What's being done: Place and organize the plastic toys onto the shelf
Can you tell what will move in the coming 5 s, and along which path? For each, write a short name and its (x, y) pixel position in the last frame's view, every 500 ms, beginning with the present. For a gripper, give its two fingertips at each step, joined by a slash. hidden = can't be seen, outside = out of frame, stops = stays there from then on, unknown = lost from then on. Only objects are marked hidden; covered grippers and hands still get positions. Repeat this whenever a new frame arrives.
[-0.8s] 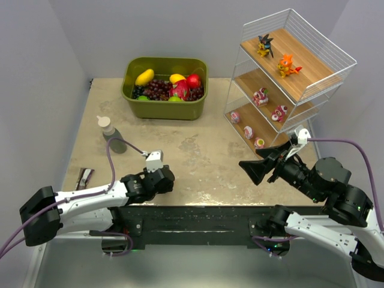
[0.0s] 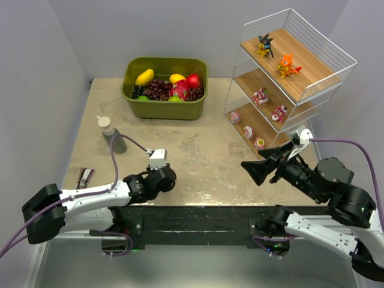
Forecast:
pink strawberry cake toy: hidden (200, 149) (228, 109) (233, 90) (239, 81) (244, 78) (245, 75) (245, 78) stops
left gripper: (169, 176)/(172, 185) (198, 143)/(200, 156) (228, 103)/(226, 116) (233, 83)/(232, 97) (237, 75)/(237, 87) (241, 72)/(242, 84) (242, 69)/(245, 80) (242, 72)/(244, 83) (242, 72)/(244, 83) (242, 71)/(244, 82) (242, 64)/(249, 77)
right gripper: (241, 163)/(258, 151) (250, 160)/(268, 148) (268, 155)/(286, 145) (272, 155)/(290, 145) (271, 155)/(290, 146) (272, 156)/(290, 147) (270, 157)/(289, 149) stops

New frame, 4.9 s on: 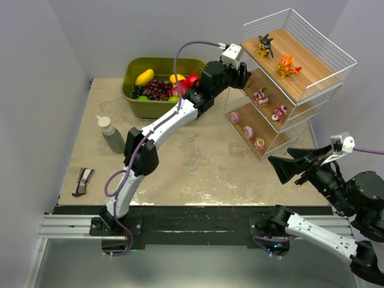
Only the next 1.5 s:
left gripper: (243, 64)/(250, 77) (235, 65)/(244, 78) (208, 87)/(221, 96) (165, 124)/(183, 128)
right gripper: (268, 157)/(287, 149) (268, 156)/(288, 148) (275, 155)/(295, 148) (286, 154)/(307, 149)

